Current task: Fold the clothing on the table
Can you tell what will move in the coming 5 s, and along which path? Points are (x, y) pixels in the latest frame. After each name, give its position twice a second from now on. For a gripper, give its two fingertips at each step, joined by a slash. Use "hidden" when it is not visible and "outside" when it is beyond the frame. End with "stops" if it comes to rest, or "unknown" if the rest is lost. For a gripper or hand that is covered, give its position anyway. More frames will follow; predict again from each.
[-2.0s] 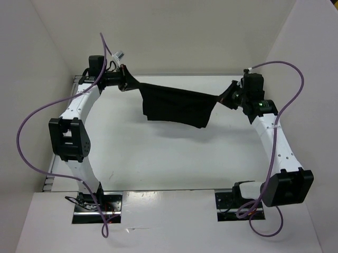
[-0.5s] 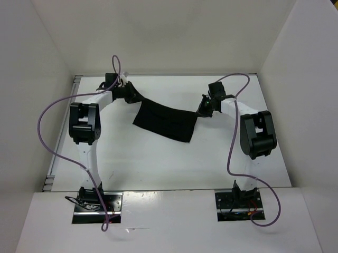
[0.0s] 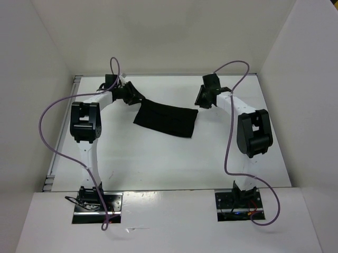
black cloth garment: (167, 119) (167, 119) (165, 121) (169, 137) stops
robot's left gripper: (141, 101)/(145, 97) (145, 101)/(145, 101) (149, 118)/(149, 118) (150, 140)/(150, 140) (154, 129)/(154, 129) (160, 140)/(160, 140) (162, 147)/(162, 147) (162, 147)/(162, 147) (162, 136)/(162, 136) (162, 130)/(162, 130) (159, 131)/(159, 131)
robot's right gripper: (195, 105)/(199, 106) (174, 119)/(174, 119) (173, 128)/(173, 128) (181, 139)/(184, 139) (167, 126)/(169, 126) (165, 131)/(166, 131) (163, 130)/(164, 130) (164, 113)/(166, 113) (192, 105)/(200, 107) (194, 119)/(202, 121) (191, 127)/(197, 129)

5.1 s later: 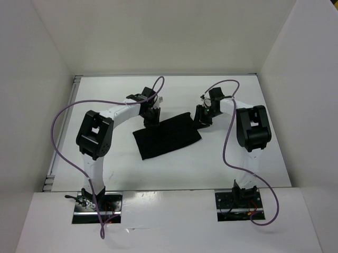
black cloth garment: (167, 135) (163, 139) (166, 138) (166, 138) (166, 138) (166, 138) (163, 141) (161, 141) (159, 142) (156, 144) (155, 144)
robot's left gripper: (159, 131)/(159, 131) (161, 129)/(161, 129) (164, 124)/(164, 124) (168, 123)/(168, 123) (146, 107)/(146, 107) (141, 139)/(141, 139) (144, 141)/(144, 141) (145, 141)/(145, 141) (145, 141)/(145, 141) (145, 141)/(145, 141) (138, 123)/(138, 123)
robot's right gripper: (191, 128)/(195, 129) (191, 134)/(191, 134) (194, 134)/(194, 134) (181, 118)/(181, 118) (181, 120)/(181, 120) (175, 124)/(175, 124) (163, 134)/(163, 134) (154, 139)/(154, 139) (149, 139)/(149, 139) (145, 141)/(145, 141) (139, 138)/(142, 138)

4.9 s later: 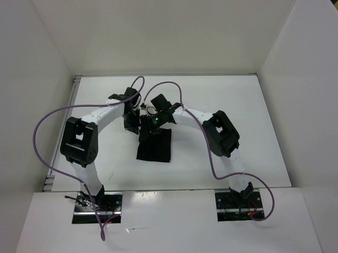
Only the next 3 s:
black cloth garment: (155, 144) (155, 144) (153, 145) (150, 145) (146, 145) stops
robot's left gripper: (138, 133)/(138, 133) (145, 118)/(145, 118) (144, 136)/(144, 136) (140, 138)/(140, 138) (136, 137)/(136, 137) (134, 135)/(134, 135) (130, 109)/(138, 107)
robot's right gripper: (139, 141)/(143, 141) (149, 126)/(149, 126) (149, 142)/(149, 142) (141, 152)/(141, 152) (138, 153)/(138, 153) (144, 164)/(144, 164) (150, 138)/(153, 138)

